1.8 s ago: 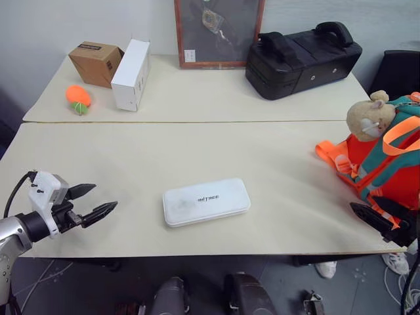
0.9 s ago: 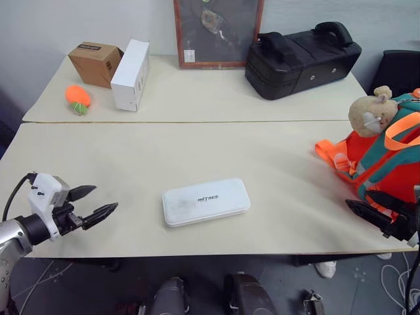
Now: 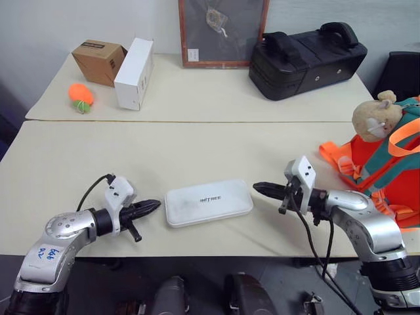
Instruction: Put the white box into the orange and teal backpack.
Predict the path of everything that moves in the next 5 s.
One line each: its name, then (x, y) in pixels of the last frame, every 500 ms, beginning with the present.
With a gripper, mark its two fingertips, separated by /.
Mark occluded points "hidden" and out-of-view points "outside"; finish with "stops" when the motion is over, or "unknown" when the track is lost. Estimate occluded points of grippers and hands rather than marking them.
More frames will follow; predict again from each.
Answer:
flat white Unitree box: (207, 202) (208, 200) (209, 198) (210, 198) (210, 198) (213, 196) (217, 191) (216, 178) (212, 162) (208, 146) (196, 140)
orange and teal backpack: (398, 162) (396, 162) (395, 161) (394, 161) (394, 161) (399, 164) (400, 165) (397, 162) (396, 160) (395, 157) (390, 150)
beige plush keychain: (377, 118) (375, 118) (373, 117) (372, 117) (372, 117) (378, 119) (379, 119) (376, 116) (375, 113) (374, 109) (367, 103)
left gripper: (159, 201)/(161, 203) (162, 197)/(163, 199) (164, 192)/(166, 194) (150, 192)/(156, 199) (153, 198)/(158, 201) (180, 197)/(183, 195) (200, 191)/(204, 188) (203, 182)/(207, 179) (199, 170)/(202, 166) (194, 157)/(197, 153) (186, 151)/(189, 147)
right gripper: (254, 184)/(253, 186) (254, 189)/(252, 191) (253, 194)/(252, 196) (257, 193)/(256, 195) (260, 194)/(258, 196) (259, 197)/(258, 200) (259, 200)/(258, 203) (278, 190)/(276, 193) (308, 173)/(305, 175) (338, 156)/(335, 157) (336, 145)/(331, 147)

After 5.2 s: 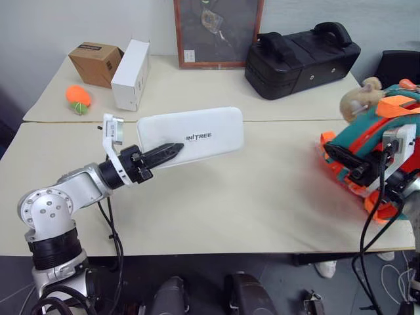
flat white Unitree box: (191, 137) (166, 94) (202, 104) (243, 118) (297, 135) hidden hidden hidden hidden hidden hidden
orange and teal backpack: (387, 148) (326, 142) (321, 146) (323, 148) (324, 150) (309, 147) (312, 146) (312, 146) (312, 150) (312, 152) (311, 154)
beige plush keychain: (361, 102) (282, 121) (276, 134) (278, 135) (276, 135) (255, 123) (248, 110) (251, 111) (248, 115) (234, 128) (223, 153)
left gripper: (182, 148)/(184, 144) (159, 110)/(161, 105) (193, 118)/(195, 116) (233, 128)/(233, 131) (282, 146)/(281, 154) (253, 116)/(257, 143) (244, 96)/(254, 133) (241, 75)/(257, 108) (241, 101)/(246, 112) (224, 118)/(227, 128) (207, 142)/(212, 156)
right gripper: (329, 142)/(324, 146) (303, 172)/(296, 177) (305, 190)/(300, 195) (304, 192)/(298, 197) (299, 193)/(293, 198) (286, 190)/(280, 195) (281, 184)/(275, 189) (278, 184)/(272, 188) (278, 189)/(272, 194) (288, 191)/(279, 199) (299, 192)/(285, 207)

